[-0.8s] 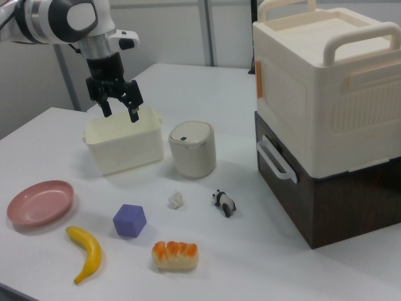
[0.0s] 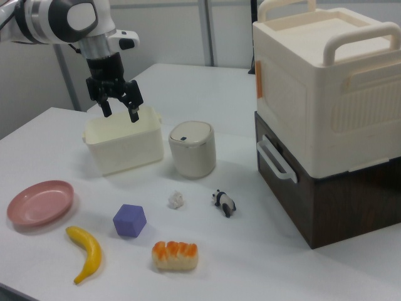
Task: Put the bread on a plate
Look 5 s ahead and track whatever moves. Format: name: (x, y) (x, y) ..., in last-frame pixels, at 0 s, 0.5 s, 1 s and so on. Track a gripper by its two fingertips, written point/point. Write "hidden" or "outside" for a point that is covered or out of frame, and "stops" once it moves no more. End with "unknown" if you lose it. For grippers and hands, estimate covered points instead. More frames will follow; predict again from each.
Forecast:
bread loaf: (175, 256) (175, 256) (175, 256) (175, 256) (175, 256) (175, 256) (175, 255) (177, 249) (180, 243) (165, 219) (130, 174)
gripper: (136, 121)/(111, 117) (139, 122)/(115, 117) (161, 126)/(138, 119) (163, 144)/(142, 131) (159, 202)/(146, 179) (176, 259)/(170, 230) (184, 264)/(182, 237) (182, 267)/(180, 240) (183, 263)/(182, 249) (187, 222)/(185, 210) (152, 167)/(146, 159)

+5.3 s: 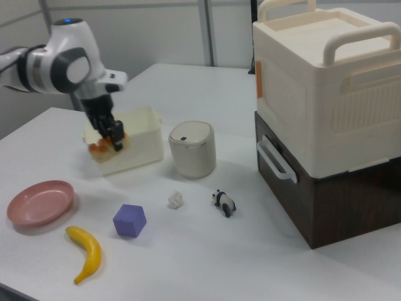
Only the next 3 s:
bread loaf: (109, 147) (64, 154) (31, 166) (26, 182) (30, 190) (34, 197) (34, 197)
gripper: (123, 151)/(114, 145) (73, 150)/(60, 147) (40, 167)/(26, 166) (46, 181)/(22, 181) (56, 171)/(33, 171) (105, 138)/(84, 136) (128, 126)/(104, 123)

